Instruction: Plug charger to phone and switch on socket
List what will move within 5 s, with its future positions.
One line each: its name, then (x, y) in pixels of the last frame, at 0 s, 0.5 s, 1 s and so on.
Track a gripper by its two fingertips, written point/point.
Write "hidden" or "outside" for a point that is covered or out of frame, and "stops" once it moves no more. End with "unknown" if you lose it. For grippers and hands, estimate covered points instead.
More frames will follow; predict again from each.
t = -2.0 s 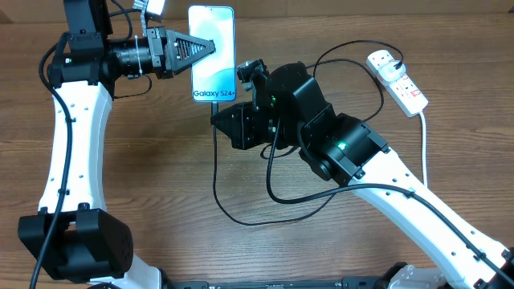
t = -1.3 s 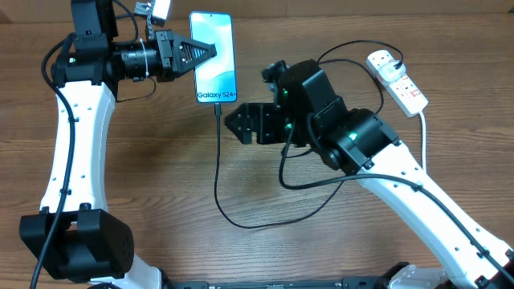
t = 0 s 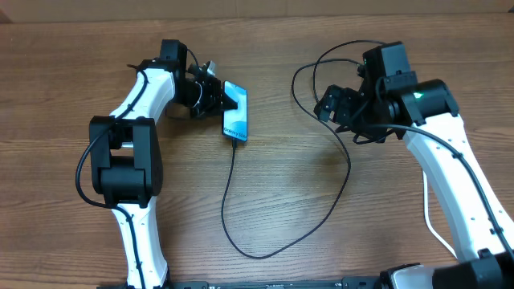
Galaxy smartphone with blue screen: (234, 111) (237, 119) (233, 123) (228, 125) stops
robot's left gripper: (235, 108)/(235, 108) (235, 117)/(238, 116) (228, 122)/(234, 120) (214, 124)/(228, 121) (201, 126)/(219, 123) (177, 49)/(219, 43) stops
robot's right gripper: (317, 111)/(354, 125) (315, 114)/(351, 128) (315, 116)/(352, 130) (315, 118)/(353, 133) (319, 118)/(357, 132) (364, 60)/(403, 77) (432, 41)/(466, 64) (421, 60)/(454, 78) (412, 75)/(444, 92) (408, 74)/(439, 91) (407, 75)/(437, 93)

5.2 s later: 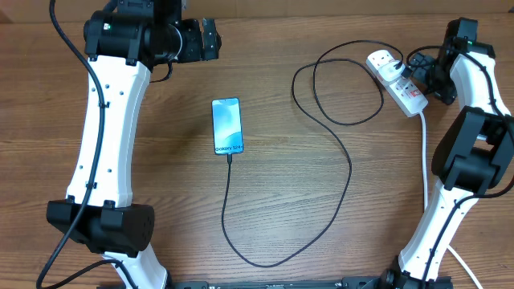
robot's right gripper: (406, 76)/(436, 94) (402, 80)/(431, 99) (418, 67)/(452, 92) (393, 108)/(442, 125) (386, 120)/(436, 135) (384, 122)/(433, 137) (383, 150)/(430, 163) (379, 172)/(422, 181) (367, 168)/(405, 171) stops

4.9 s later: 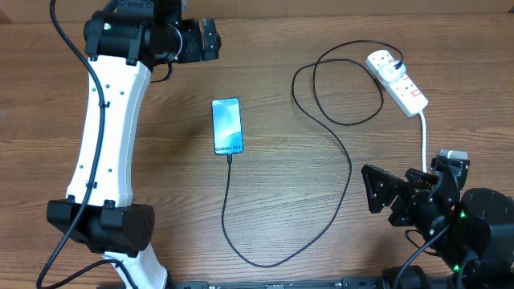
robot's right gripper: (365, 169)/(405, 169) (374, 186)/(417, 181) (376, 190)/(419, 185) (375, 193)/(418, 189) (372, 191)/(414, 182) (362, 175)/(404, 165) (359, 163)/(400, 153) (358, 162)/(399, 154) (355, 166)/(398, 157) (359, 164)/(403, 157) (359, 164)/(403, 157)

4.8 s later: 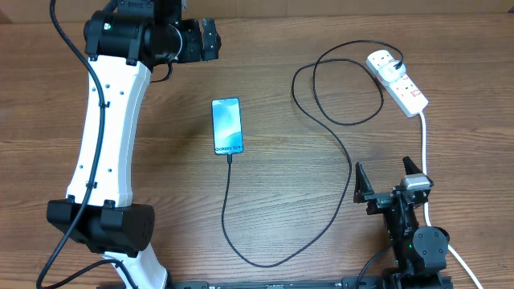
robot's left gripper: (173, 50)/(216, 44) (173, 50)/(216, 44) (173, 50)/(216, 44) (173, 50)/(216, 44) (170, 50)/(213, 44) (141, 66)/(189, 61) (140, 130)/(186, 125) (128, 169)/(173, 159) (142, 182)/(184, 176) (147, 182)/(189, 180) (154, 176)/(194, 178)

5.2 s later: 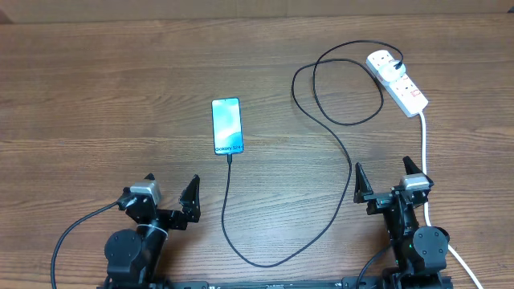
robot's left gripper: (155, 175)/(194, 178) (153, 165)/(193, 170) (142, 170)/(183, 168) stops

